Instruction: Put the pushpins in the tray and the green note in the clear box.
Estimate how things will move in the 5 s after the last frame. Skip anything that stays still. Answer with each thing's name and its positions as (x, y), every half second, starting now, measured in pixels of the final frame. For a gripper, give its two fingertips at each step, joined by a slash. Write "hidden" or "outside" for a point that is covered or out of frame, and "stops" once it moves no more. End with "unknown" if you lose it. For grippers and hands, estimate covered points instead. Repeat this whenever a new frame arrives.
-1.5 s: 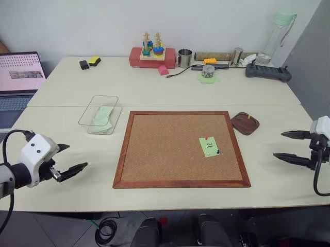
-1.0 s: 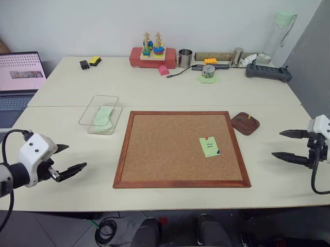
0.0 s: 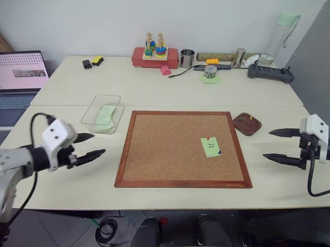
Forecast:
red pushpin: (207, 138) (207, 138) (207, 138) (207, 138) (207, 137) (206, 137) (217, 131) (242, 123) (245, 127) hidden hidden
left gripper: (106, 150)/(95, 135) (136, 153)/(129, 143) (165, 155)/(163, 152) (177, 156)/(177, 155) stops
right gripper: (262, 155)/(269, 132) (240, 149)/(247, 128) (217, 143)/(224, 124) (207, 140)/(213, 125) (206, 139)/(210, 129) (205, 137)/(207, 134) (216, 131)/(217, 129) (240, 123)/(241, 121) (241, 124)/(250, 116) (223, 148)/(228, 136) (215, 154)/(219, 143)

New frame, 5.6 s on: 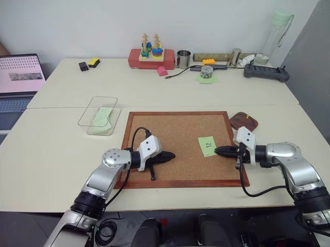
blue pushpin: (217, 151) (217, 142) (237, 120) (240, 122) (236, 122) stops
white pushpin: (208, 153) (208, 153) (208, 153) (208, 153) (208, 153) (208, 153) (208, 153) (207, 152) (205, 144) (202, 138) (197, 141)
green note marked 12: (209, 147) (208, 146) (208, 146) (208, 146) (208, 146) (208, 146) (208, 146) (207, 144) (206, 136) (202, 128) (196, 127)
left gripper: (175, 156)/(175, 155) (175, 156)/(175, 155) (175, 156)/(175, 155) (175, 156)/(175, 155) (175, 156)/(175, 155) (175, 156)/(175, 155) (175, 156)/(175, 155) (174, 155)/(173, 153) (171, 146)/(169, 145) (185, 143)/(179, 139) (199, 131)/(187, 130)
right gripper: (214, 151)/(215, 150) (215, 143)/(216, 140) (235, 120)/(236, 118) (241, 119)/(246, 115) (226, 130)/(236, 120) (207, 156)/(211, 142) (203, 159)/(206, 150) (204, 153)/(205, 151) (203, 145)/(204, 143) (200, 139)/(200, 137) (195, 142)/(195, 139)

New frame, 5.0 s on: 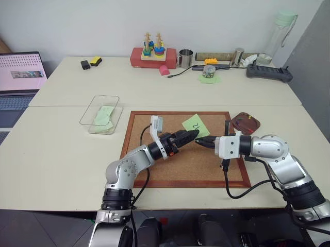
white pushpin: (197, 141) (196, 142) (197, 138) (212, 122) (247, 122) (243, 121) hidden hidden hidden hidden hidden
green note marked 12: (196, 127) (195, 128) (194, 128) (190, 130) (187, 125) (181, 125) (143, 113) (106, 101) (93, 104) (100, 118) (101, 123)
left gripper: (199, 131)/(187, 130) (198, 131)/(188, 131) (197, 133)/(196, 132) (192, 135)/(191, 133) (190, 130)/(189, 129) (184, 129)/(183, 128) (146, 118)/(145, 117) (109, 106)/(107, 105) (95, 103)/(90, 102) (100, 105)/(85, 102) (103, 112)/(79, 105)
right gripper: (195, 142)/(195, 139) (193, 142)/(194, 141) (194, 138)/(195, 137) (209, 122)/(210, 120) (245, 123)/(248, 120) (236, 123)/(244, 114) (216, 120)/(222, 105) (196, 116)/(201, 96) (188, 113)/(192, 91) (189, 112)/(193, 90) (195, 115)/(199, 93)

